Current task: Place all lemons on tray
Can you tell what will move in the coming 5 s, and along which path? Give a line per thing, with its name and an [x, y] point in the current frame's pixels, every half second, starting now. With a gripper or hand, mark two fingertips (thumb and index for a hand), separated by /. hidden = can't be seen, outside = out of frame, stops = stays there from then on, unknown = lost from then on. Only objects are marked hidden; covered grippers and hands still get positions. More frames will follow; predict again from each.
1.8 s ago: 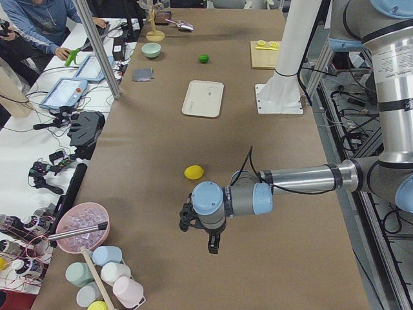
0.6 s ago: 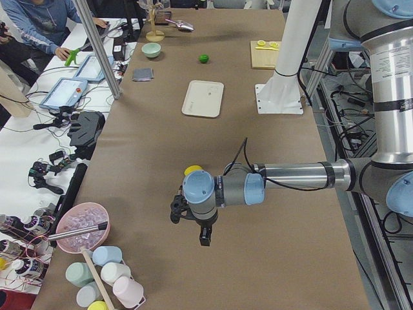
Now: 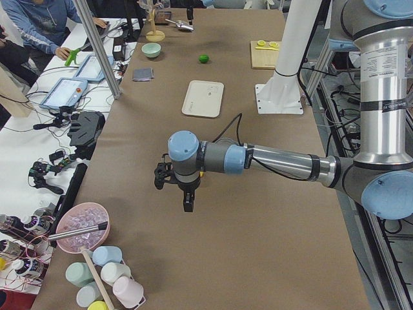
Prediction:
yellow lemon: [194, 172] [194, 172] [194, 172] [194, 172] [194, 172] [194, 172] [191, 162] [186, 147] [182, 132] [184, 117] [190, 102]
green lemon: [204, 59] [204, 59] [204, 59] [203, 59] [202, 59] [201, 59] hidden hidden hidden hidden [197, 84]
left gripper: [188, 212]/[189, 206] [185, 193]/[184, 188] [182, 175]/[180, 170] [183, 168]/[180, 162] [189, 173]/[186, 166] [195, 179]/[192, 169] [194, 169]/[191, 159] [189, 153]/[186, 144] [184, 137]/[181, 129] [186, 122]/[183, 114] [193, 106]/[191, 98]
right gripper: [191, 25]/[190, 23] [194, 38]/[193, 36] [197, 50]/[195, 48] [199, 58]/[197, 55] [200, 60]/[198, 56] [202, 61]/[199, 57] [201, 64]/[197, 60] [200, 68]/[194, 64] [199, 71]/[191, 68] [196, 63]/[189, 61] [193, 47]/[186, 46]
hand on the right: [101, 26]/[106, 26] [101, 26]/[106, 27] [101, 26]/[106, 27] [95, 24]/[98, 26] [82, 20]/[83, 23] [70, 17]/[68, 20] [63, 21]/[62, 25] [58, 28]/[59, 33] [53, 36]/[57, 41] stops

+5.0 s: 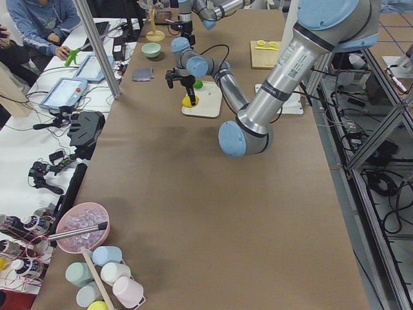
left gripper: [194, 105]/[191, 98] [196, 105]/[193, 98] [198, 105]/[196, 98] [200, 105]/[197, 99] [196, 105]/[194, 99] [185, 117]/[182, 112] [173, 143]/[171, 139] [160, 183]/[163, 180] [153, 217]/[160, 214] [171, 218]/[176, 215] [186, 220]/[189, 216]
right gripper: [193, 46]/[186, 45] [194, 37]/[189, 35] [195, 27]/[192, 25] [196, 17]/[195, 16] [197, 10]/[196, 9] outside outside outside outside outside outside

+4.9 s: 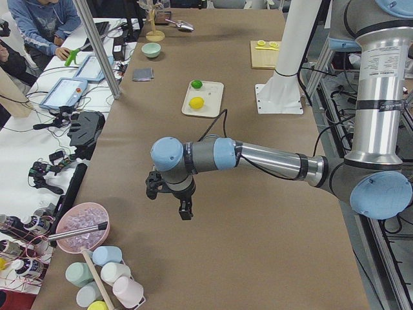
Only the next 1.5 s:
left gripper: [186, 220]/[188, 215] [188, 223]/[191, 218] [190, 226]/[193, 221] [192, 228]/[195, 223]

